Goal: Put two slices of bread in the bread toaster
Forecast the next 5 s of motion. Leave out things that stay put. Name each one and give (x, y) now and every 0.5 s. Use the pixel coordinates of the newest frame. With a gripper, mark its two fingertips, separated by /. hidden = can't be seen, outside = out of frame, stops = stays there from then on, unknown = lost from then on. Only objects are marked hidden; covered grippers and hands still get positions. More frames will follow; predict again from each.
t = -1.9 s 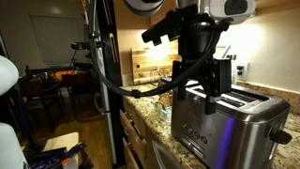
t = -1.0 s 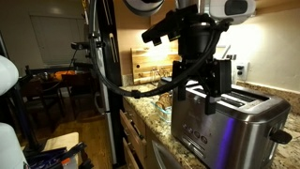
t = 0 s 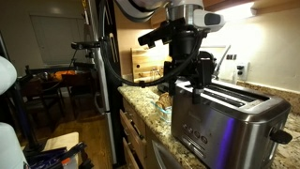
gripper: (195, 103)/(173, 96) (192, 95)/(171, 90) (184, 84)/(165, 82) (180, 80)/(162, 79) (177, 81)/(161, 79) (177, 82)/(162, 80) (174, 81)/(160, 79) (172, 86)/(159, 82) (170, 89)/(158, 85) (170, 92)/(159, 87) (171, 95)/(160, 89)

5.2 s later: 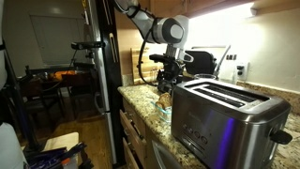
slice of bread: (165, 102) (165, 102) (165, 102) (166, 102) (166, 102) (166, 102) (167, 102) (169, 102) (172, 102) (177, 96) (181, 89)
gripper: (171, 95)/(160, 90) (171, 96)/(160, 89) (171, 98)/(160, 92) (172, 100)/(161, 94) (171, 100)/(163, 95) (172, 101)/(164, 95) (171, 100)/(166, 96) (170, 99)/(169, 98) (175, 99)/(173, 98) (180, 93)/(179, 92) (185, 86)/(183, 85)

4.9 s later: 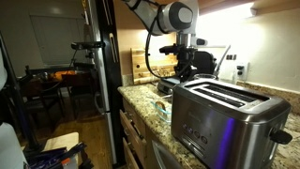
slice of bread: (180, 91) (184, 83) (188, 75) (193, 69) (201, 69) (209, 69) (216, 70) (221, 72) (227, 73) (228, 76) (228, 79)
gripper: (184, 88)/(182, 87) (187, 79)/(185, 79) (190, 69)/(188, 69) (196, 61)/(194, 61) (200, 59)/(199, 58) (207, 61)/(207, 60) (219, 63)/(219, 62) (225, 64)/(226, 63) (229, 67)/(230, 65) (234, 69)/(235, 67) (233, 70)/(235, 69)

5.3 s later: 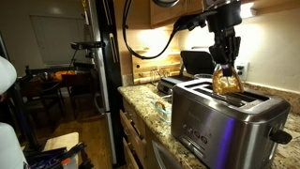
slice of bread: (227, 81) (222, 97) hidden hidden hidden hidden hidden hidden hidden hidden hidden
gripper: (228, 76)/(230, 74) (224, 82)/(228, 78) (220, 81)/(230, 73) (218, 80)/(231, 71) (218, 80)/(231, 71) (217, 81)/(231, 71) (217, 79)/(229, 70) (216, 73)/(221, 65) (212, 72)/(212, 66) (204, 72)/(201, 68) (192, 69)/(188, 67)

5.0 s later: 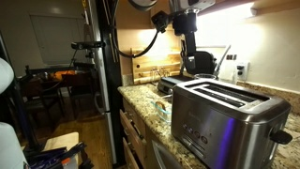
gripper: (192, 69)/(188, 67) (187, 71)/(183, 70) (180, 75)/(177, 73) (166, 79)/(164, 77) (157, 84)/(158, 82) (153, 90)/(156, 87) (154, 99)/(161, 94) (157, 106)/(165, 101) (159, 106)/(168, 101) (160, 107)/(168, 102) (160, 108)/(166, 104)

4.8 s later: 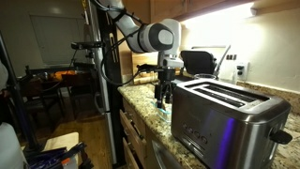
slice of bread: (161, 108) (162, 108) (165, 105) (167, 104) (170, 102) (172, 95) (172, 87) (169, 78) (169, 74) (174, 70) (180, 69)
gripper: (160, 107)/(167, 103) (161, 108)/(164, 106) (167, 103)/(168, 102) (170, 102)/(171, 101) (173, 99)/(174, 98) (175, 92)/(177, 91) (174, 82)/(175, 81) (170, 72)/(172, 72) (170, 70)/(172, 70) (173, 63)/(175, 63) (179, 62)/(181, 62)

